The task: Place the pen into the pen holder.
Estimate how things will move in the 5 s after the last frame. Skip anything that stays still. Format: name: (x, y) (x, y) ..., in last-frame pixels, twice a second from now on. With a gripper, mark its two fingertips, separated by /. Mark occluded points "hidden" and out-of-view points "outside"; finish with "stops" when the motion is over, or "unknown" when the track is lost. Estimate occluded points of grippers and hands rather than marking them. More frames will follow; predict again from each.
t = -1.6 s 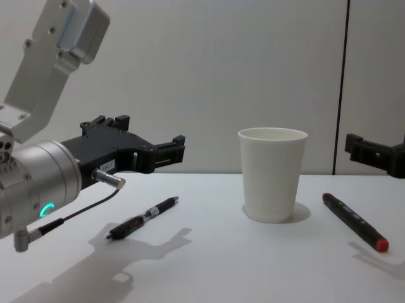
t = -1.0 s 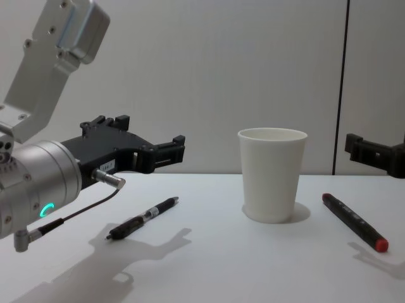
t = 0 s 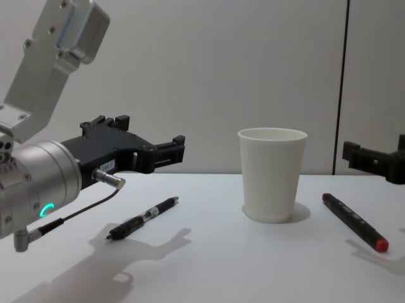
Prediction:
right gripper: (348, 151)/(403, 143) (348, 155)/(402, 146) (348, 159)/(401, 150) (350, 167)/(401, 157) (356, 183)/(404, 173) (349, 191)/(401, 181) (342, 198)/(397, 190) (335, 205)/(390, 198) (329, 212)/(384, 207) (328, 218)/(381, 215) (329, 218)/(378, 216)

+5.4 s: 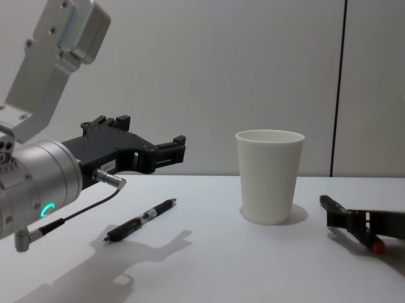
black marker with red ends: (355, 222) (354, 222) (348, 221) (346, 214) (349, 187) (351, 160) (378, 111) (370, 85) (333, 76) (298, 81) (277, 89)
right gripper: (332, 218)/(376, 217) (332, 218)/(370, 216) (334, 218)/(355, 215) (338, 211)/(351, 207) (343, 184)/(355, 180) (347, 157)/(359, 153) (378, 112)/(390, 106) (371, 88)/(383, 80) (335, 80)/(346, 71) (299, 85)/(310, 76) (278, 94)/(289, 85)

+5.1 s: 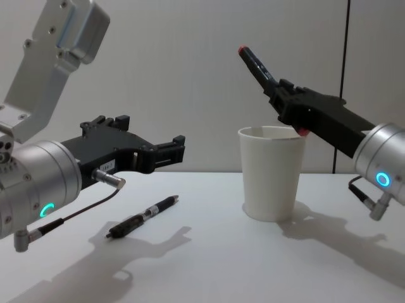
black marker with red ends: (273, 91) (266, 93) (263, 93) (259, 93) (256, 99) (259, 146) (260, 158) stops
right gripper: (274, 96)/(285, 87) (266, 98)/(277, 89) (263, 98)/(274, 89) (259, 99)/(270, 90) (255, 104)/(266, 94) (242, 100)/(270, 96) (253, 97)/(291, 97) (271, 96)/(315, 98) (290, 95)/(339, 99) (310, 106)/(361, 109) (332, 126)/(388, 124)

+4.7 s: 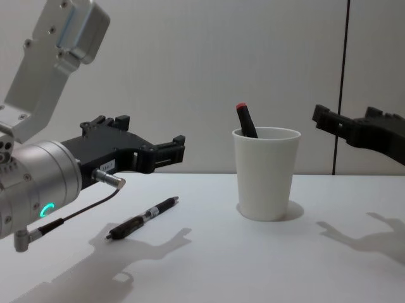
left gripper: (125, 122)/(180, 143) (125, 122)/(180, 143) (125, 122)/(180, 143) (127, 122)/(182, 143) (123, 136)/(177, 155) (113, 155)/(164, 173) (104, 175)/(153, 192) (98, 192)/(146, 208) (98, 204)/(144, 220) (100, 210)/(144, 227) (102, 212)/(145, 229)
right gripper: (318, 114)/(371, 115) (342, 135)/(399, 131) (351, 143)/(404, 139) stops

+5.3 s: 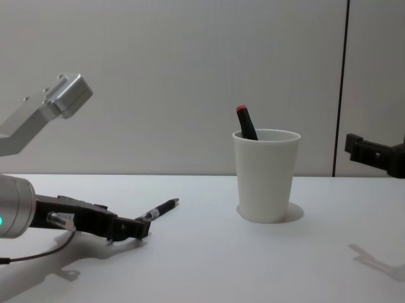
black ballpoint pen: (142, 218) (142, 218) (142, 218) (142, 218) (142, 218) (143, 218) (144, 216) (144, 214) (142, 195) (135, 149) (145, 114)
left gripper: (103, 213)/(146, 229) (103, 213)/(146, 229) (105, 213)/(146, 229) (110, 214)/(146, 229) (115, 214)/(146, 229) (119, 215)/(145, 227) (123, 215)/(142, 225) (126, 215)/(140, 222) (125, 198)/(136, 203) (117, 154)/(128, 159) (125, 121)/(138, 126)

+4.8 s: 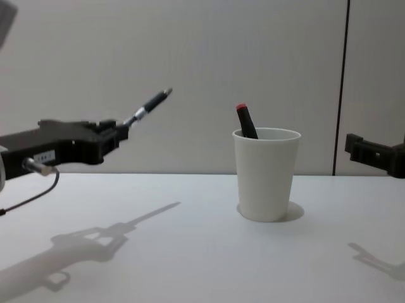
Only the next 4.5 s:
black ballpoint pen: (130, 121) (166, 103) (198, 93) (209, 95) (219, 96) (232, 99) (237, 101) stops
left gripper: (111, 128)/(124, 133) (145, 111)/(158, 116) (176, 102)/(189, 107) (187, 103)/(200, 108) (196, 104)/(209, 110) (207, 108)/(220, 114) (212, 111)/(224, 117) stops
right gripper: (351, 143)/(404, 139) (351, 143)/(404, 139) (351, 143)/(404, 139) (351, 143)/(404, 139) (351, 143)/(404, 139) (351, 143)/(404, 139) (351, 143)/(404, 139) (351, 141)/(401, 142) (342, 132)/(385, 144) (322, 113)/(352, 142)

